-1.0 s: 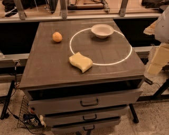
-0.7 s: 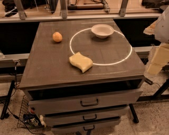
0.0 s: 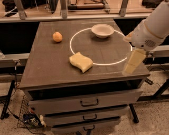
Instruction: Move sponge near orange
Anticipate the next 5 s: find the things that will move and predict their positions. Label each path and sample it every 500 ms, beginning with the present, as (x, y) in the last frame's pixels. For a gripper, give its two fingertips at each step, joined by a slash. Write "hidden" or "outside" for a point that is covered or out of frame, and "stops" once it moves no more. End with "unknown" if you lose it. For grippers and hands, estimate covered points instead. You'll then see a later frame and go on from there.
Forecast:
yellow sponge: (81, 62) (81, 62) (81, 62) (80, 62) (79, 61) (82, 59) (80, 54) (77, 47) (73, 40) stops
robot gripper: (125, 74)/(124, 39) (106, 72)/(105, 43) (95, 74)/(95, 47) (86, 73)/(87, 52) (82, 69)/(82, 56) (85, 66)/(84, 54) (84, 60)/(83, 49) (80, 53)/(79, 42) (76, 45)/(75, 36) stops

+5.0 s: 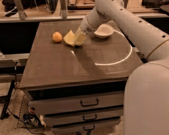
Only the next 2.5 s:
yellow sponge: (74, 39) (76, 37) (78, 40) stops
robot gripper: (76, 44)/(75, 35) (78, 43)/(78, 30) (76, 47)/(81, 23) (76, 49)/(81, 24) (84, 44)/(90, 16) (92, 39)/(98, 8)

